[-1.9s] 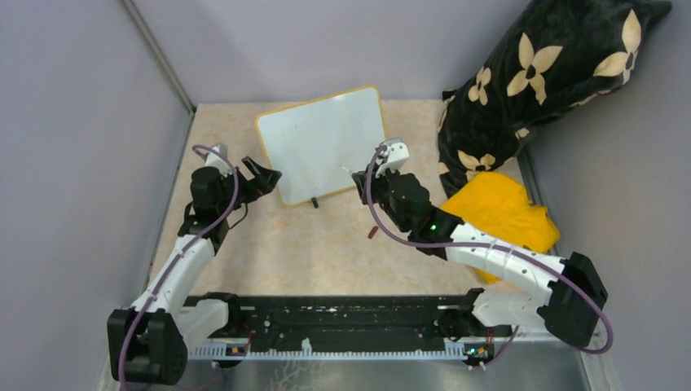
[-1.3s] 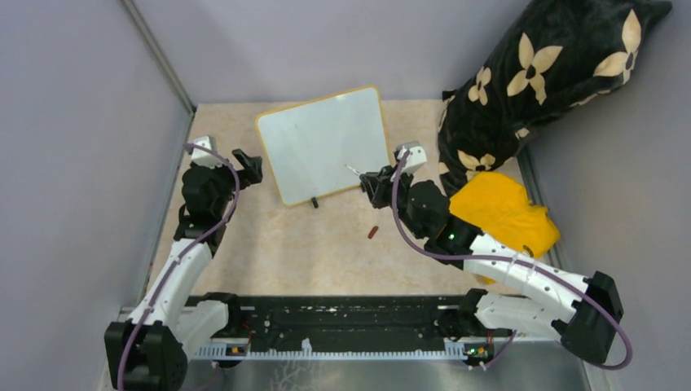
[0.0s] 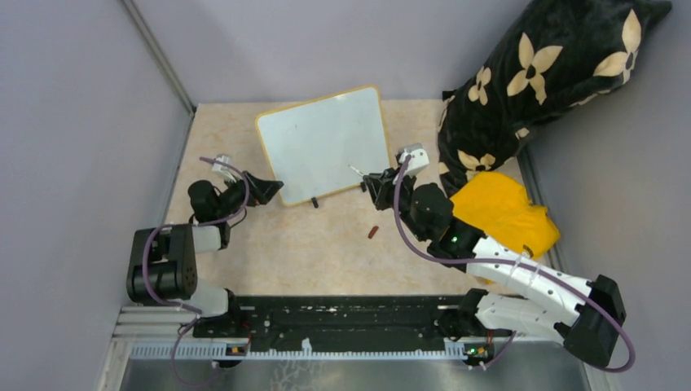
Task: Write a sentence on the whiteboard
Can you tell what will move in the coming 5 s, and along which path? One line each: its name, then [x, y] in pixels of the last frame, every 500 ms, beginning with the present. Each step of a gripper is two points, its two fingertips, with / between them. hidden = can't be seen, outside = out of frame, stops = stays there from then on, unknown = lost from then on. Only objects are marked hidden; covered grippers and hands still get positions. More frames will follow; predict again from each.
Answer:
white marker pen: [362, 175] [353, 184] [343, 180] [341, 182] [338, 182] [336, 183] [335, 186] [329, 181] [317, 165] [308, 158] [300, 151]
robot's left gripper: [266, 182]/[281, 182] [275, 189]/[285, 189] [280, 193]/[286, 193] [277, 189]/[286, 191] [276, 194]/[286, 195] [280, 192]/[287, 193] stops
robot's right gripper: [365, 175]/[369, 174] [357, 183]/[360, 181] [347, 180]/[349, 179] [345, 182]/[347, 180] [341, 181]/[344, 180] [341, 181]/[344, 180] [338, 185]/[341, 184] [334, 185]/[337, 184] [313, 155]/[316, 154] [302, 147]/[305, 146] [299, 149]/[302, 148]

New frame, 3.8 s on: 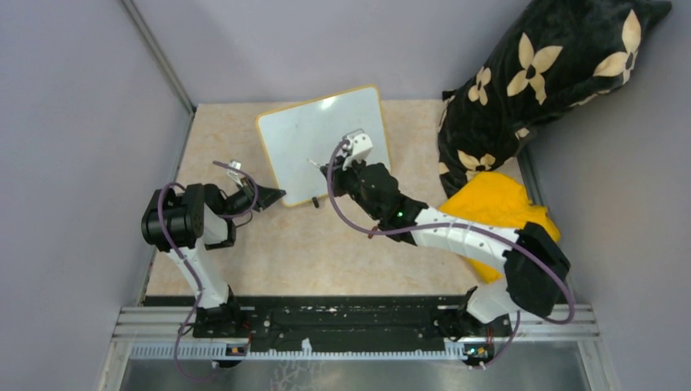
white marker pen: [320, 167] [311, 160] [303, 153] [299, 151] [298, 150] [296, 145] [294, 141] [293, 138] [295, 144] [299, 147] [304, 134]
robot's right gripper: [322, 166]/[325, 165] [303, 149]/[306, 148] [300, 147]/[302, 146] [300, 151]/[302, 150] [300, 152]/[302, 151] [296, 145]/[299, 143] [292, 138]/[295, 137] [293, 138]/[296, 137] [297, 145]/[300, 144] [299, 145]/[302, 144] [305, 132]/[308, 132]

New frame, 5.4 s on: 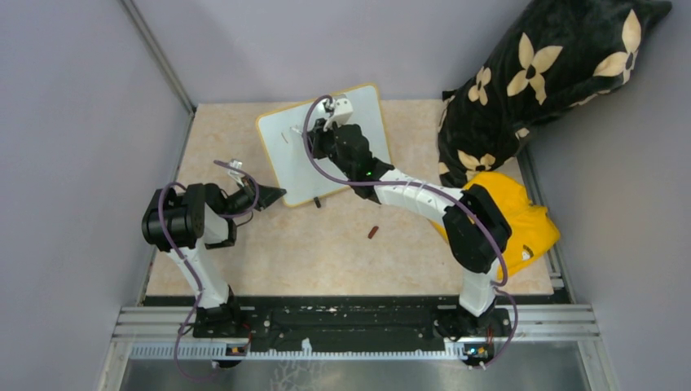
white marker pen: [303, 133] [303, 138] [303, 149] [303, 156] [305, 152] [308, 145] [309, 143] [310, 146] stops
robot's right gripper: [303, 134]/[306, 133] [302, 139]/[305, 138] [302, 147]/[305, 147] [303, 157]/[306, 156] [310, 144]/[313, 143] [308, 138]/[311, 137] [309, 144]/[311, 143] [309, 145]/[311, 144] [311, 149]/[314, 148] stops

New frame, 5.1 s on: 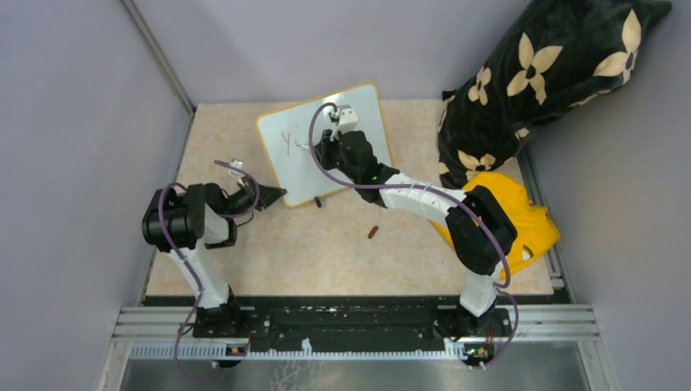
robot's right gripper: [314, 147]/[316, 147] [313, 143]/[316, 143] [312, 142]/[315, 142] [309, 143]/[311, 142] [309, 143]/[312, 143] [310, 142]/[313, 141] [311, 141]/[314, 140] [312, 141]/[315, 141] [314, 143]/[317, 142] [318, 137]/[321, 136] [317, 133]/[320, 132]

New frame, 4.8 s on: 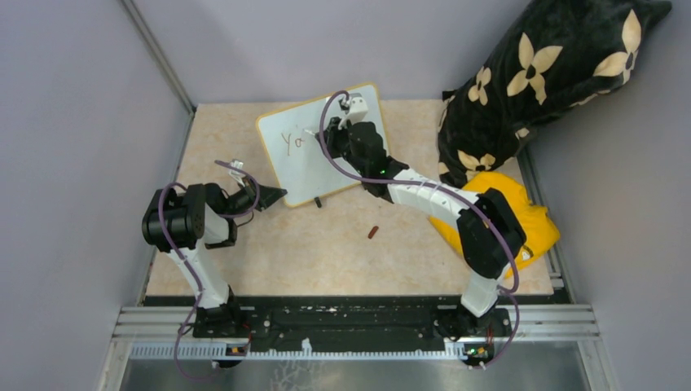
white marker pen: [317, 135] [318, 139] [319, 143] [323, 144] [325, 142] [326, 137] [326, 133] [326, 132] [327, 135] [330, 138] [346, 128]
robot's right gripper: [318, 134]/[320, 133] [318, 136]/[321, 136] [320, 140]/[322, 140] [325, 146]/[328, 145] [327, 144]/[330, 144] [328, 140]/[330, 139] [326, 131]/[329, 130] [325, 131]/[328, 130] [326, 136]/[329, 136] [329, 140]/[331, 140] [342, 119]/[345, 119]

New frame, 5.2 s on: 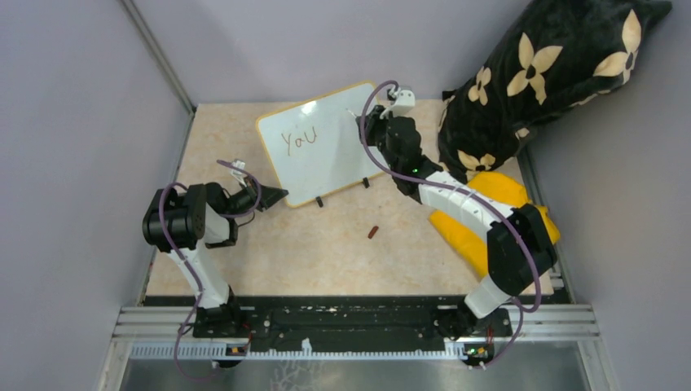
white marker pen: [358, 119] [350, 130] [342, 134] [340, 133] [342, 129] [342, 127] [340, 127] [338, 130] [341, 137] [346, 137] [355, 133]
robot's right gripper: [358, 118]/[361, 118] [347, 126]/[350, 125] [338, 131]/[341, 130] [340, 132]/[343, 131] [340, 126]/[343, 125] [342, 126]/[345, 126] [339, 126]/[342, 126] [337, 130]/[340, 129] [341, 138]/[344, 137] [347, 139]/[350, 138] [354, 129]/[357, 129]

